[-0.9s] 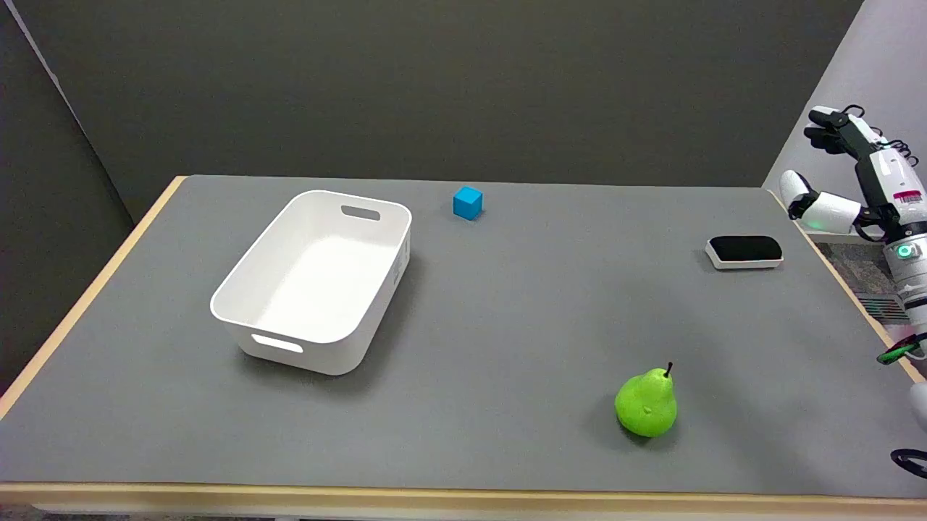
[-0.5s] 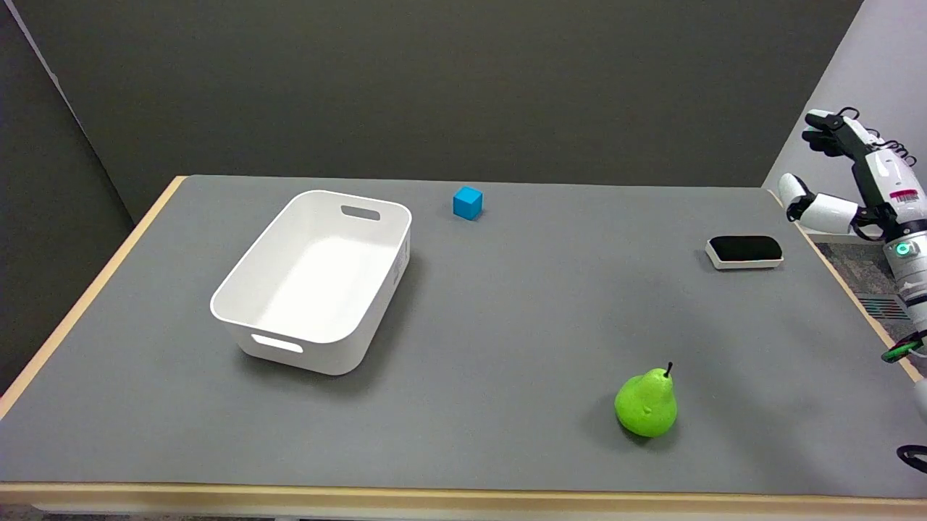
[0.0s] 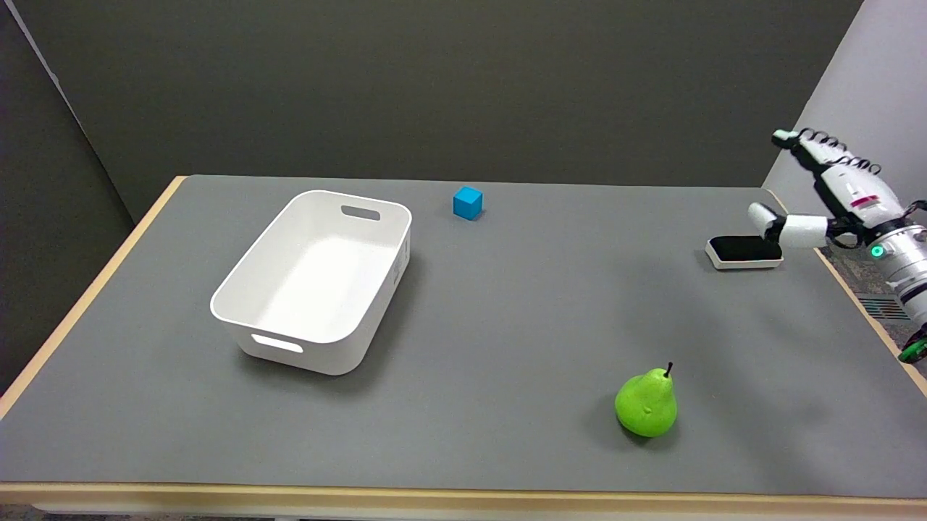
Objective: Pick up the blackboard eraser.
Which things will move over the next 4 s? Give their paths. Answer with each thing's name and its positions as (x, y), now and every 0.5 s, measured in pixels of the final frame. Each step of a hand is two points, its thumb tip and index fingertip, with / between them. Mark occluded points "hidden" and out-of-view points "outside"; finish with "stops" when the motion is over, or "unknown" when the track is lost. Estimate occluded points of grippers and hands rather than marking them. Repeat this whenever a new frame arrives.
white five-fingered robot hand: (753, 208)/(775, 137) (753, 256)/(771, 185) (750, 266)/(759, 197) (742, 273)/(747, 210) (730, 274)/(731, 218) (718, 272)/(716, 220) (719, 273)/(717, 225) (722, 272)/(723, 224) (724, 271)/(727, 223)

